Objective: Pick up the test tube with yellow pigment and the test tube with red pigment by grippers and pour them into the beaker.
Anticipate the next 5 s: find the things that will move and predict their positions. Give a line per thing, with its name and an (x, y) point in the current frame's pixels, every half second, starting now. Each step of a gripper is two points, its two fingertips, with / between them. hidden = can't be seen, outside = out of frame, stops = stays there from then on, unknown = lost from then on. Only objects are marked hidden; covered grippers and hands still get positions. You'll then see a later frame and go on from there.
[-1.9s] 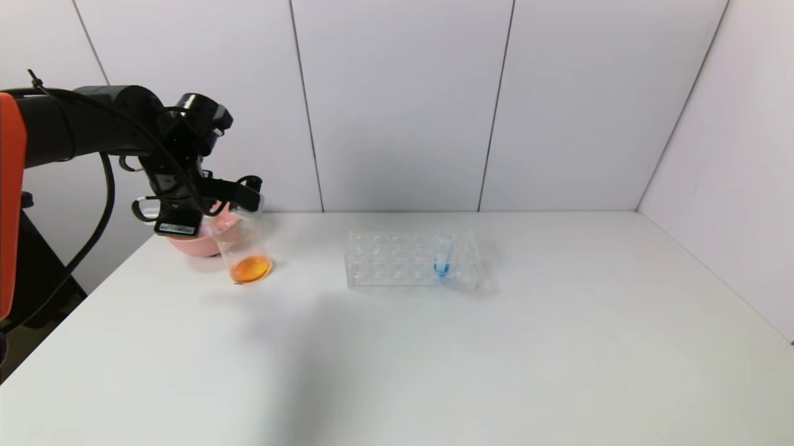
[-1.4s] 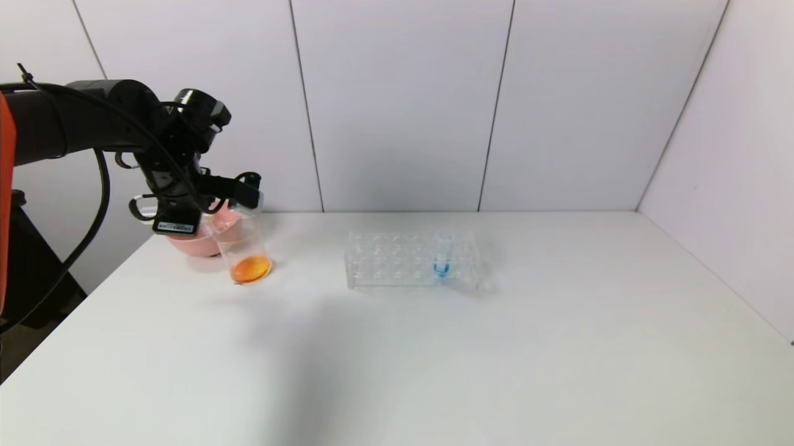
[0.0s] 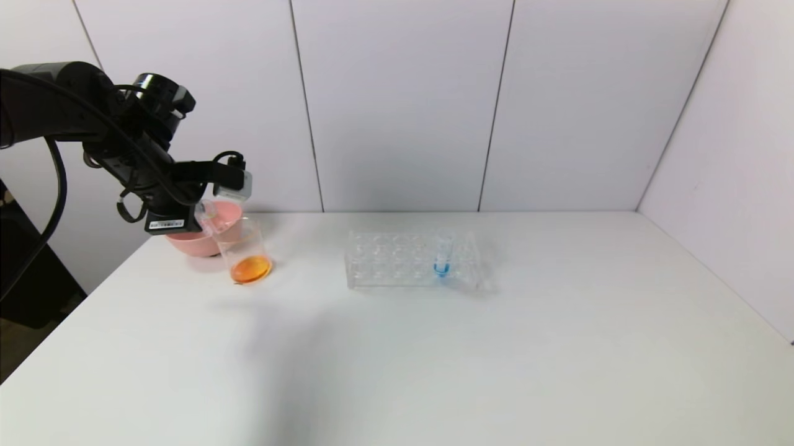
clear test tube: (184, 202) (185, 203) (188, 208) (191, 212) (190, 209) (189, 182) (188, 155) (189, 140) (195, 149) (201, 158) (203, 173)
robot's left gripper: (199, 212)/(198, 226) (199, 213)/(197, 226) (198, 216)/(196, 229) (197, 221)/(195, 234) (193, 220)/(192, 233) (194, 202)/(197, 214) (194, 159)/(201, 167) (188, 113)/(198, 116) (179, 112)/(191, 113) (193, 134)/(204, 134) (203, 161)/(213, 162)

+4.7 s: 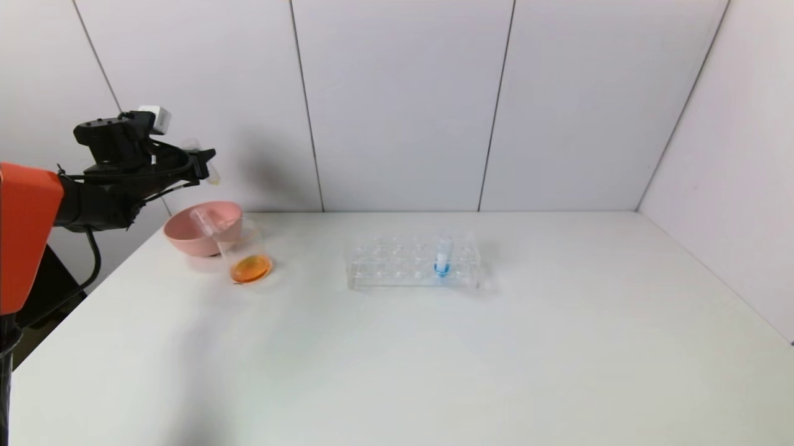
clear test tube: (203, 162) (203, 183) (203, 191) (207, 223) (208, 230) stops
robot's left gripper: (199, 149)/(210, 149) (202, 173)/(213, 173) (201, 182)/(211, 181) (196, 182)/(217, 181) (184, 177)/(226, 177) (159, 140)/(208, 142) (42, 52)/(117, 55) outside outside outside outside

